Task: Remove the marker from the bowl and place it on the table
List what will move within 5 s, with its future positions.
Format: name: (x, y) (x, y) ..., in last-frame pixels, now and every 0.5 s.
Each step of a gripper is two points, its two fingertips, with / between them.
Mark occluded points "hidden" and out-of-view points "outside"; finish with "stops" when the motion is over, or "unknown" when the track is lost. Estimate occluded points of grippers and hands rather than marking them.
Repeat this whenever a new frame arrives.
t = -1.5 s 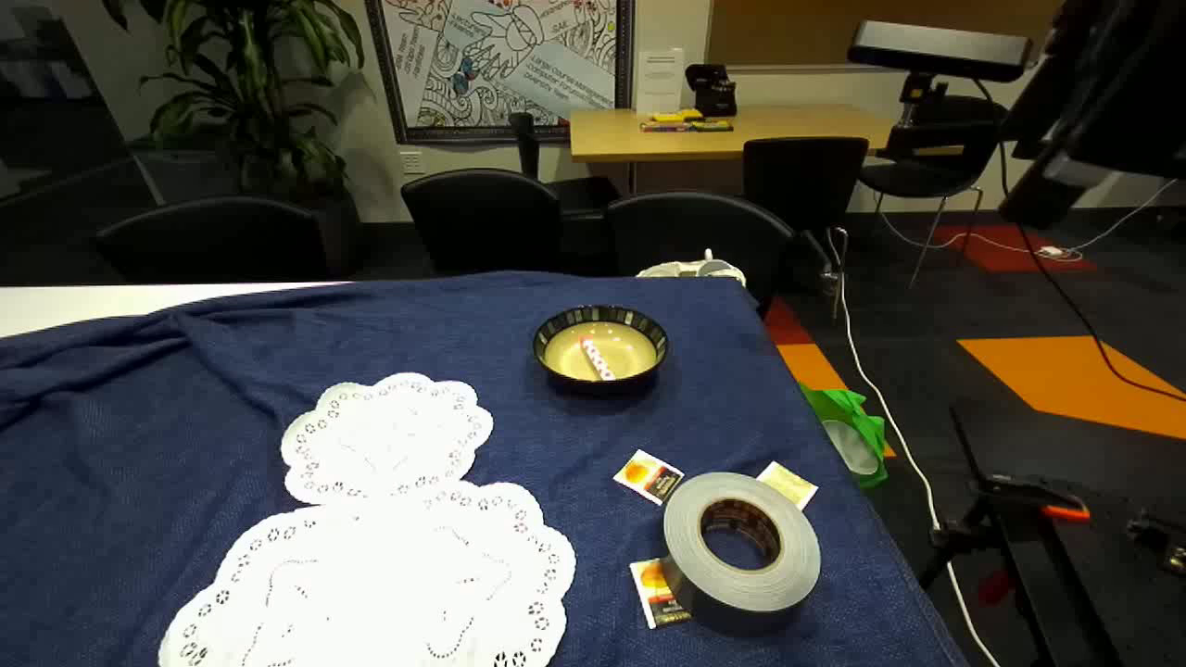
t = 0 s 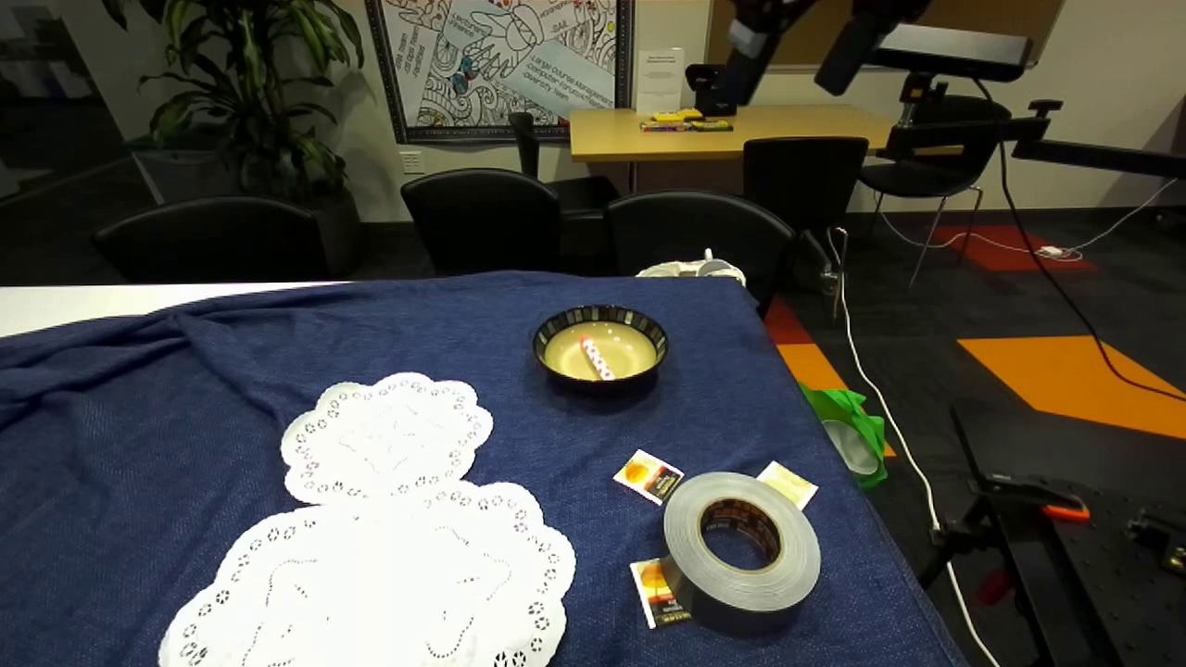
gripper: (820, 85)/(733, 94) (741, 114)/(648, 115) (717, 167)/(635, 170) (712, 181)/(633, 186) (699, 202)/(623, 208) (646, 243)/(575, 243) (636, 270)/(571, 271) (633, 295)/(573, 300) (627, 320)/(569, 327) (620, 337)/(573, 344) (622, 344)/(584, 350)

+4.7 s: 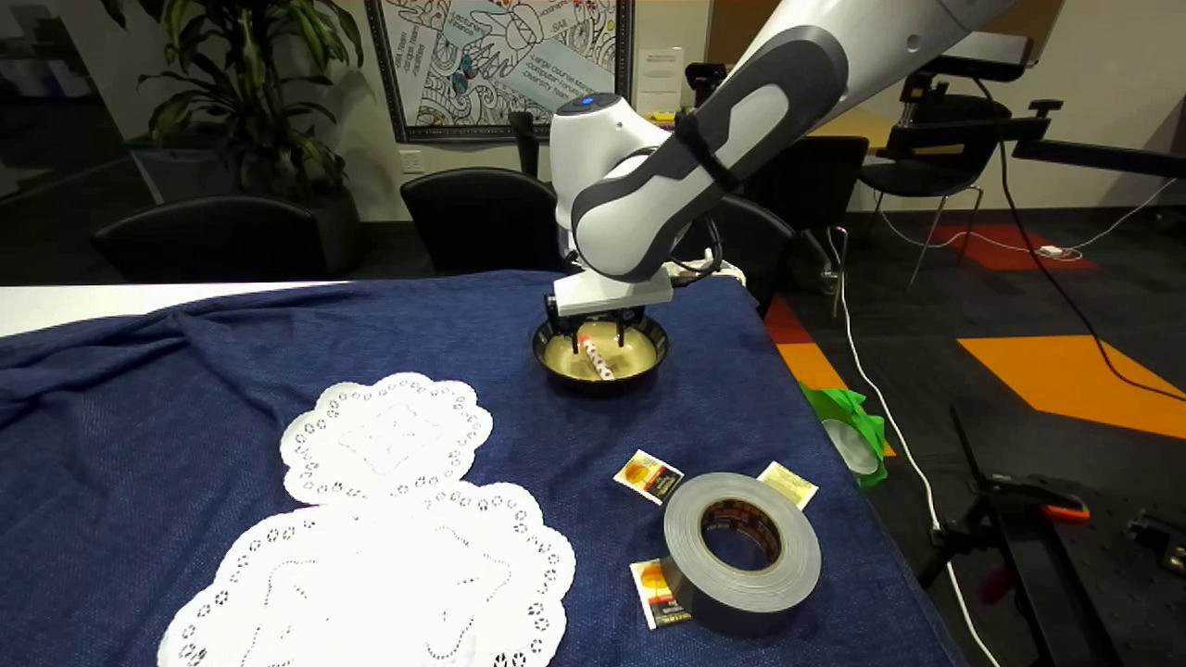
white marker with red dots: (597, 361) (598, 361) (600, 357) (590, 339) (563, 310) (537, 287) (527, 341) (517, 395) (525, 439) (541, 476) (541, 476)
gripper: (619, 341)/(578, 348) (620, 346)/(588, 351) (608, 350)/(596, 352) (594, 317)/(583, 319) (574, 266)/(561, 268) (537, 268)/(521, 269) (516, 319)/(498, 319) (519, 381)/(503, 381) (533, 421)/(518, 422) (555, 422)/(516, 427) (565, 367)/(488, 374)

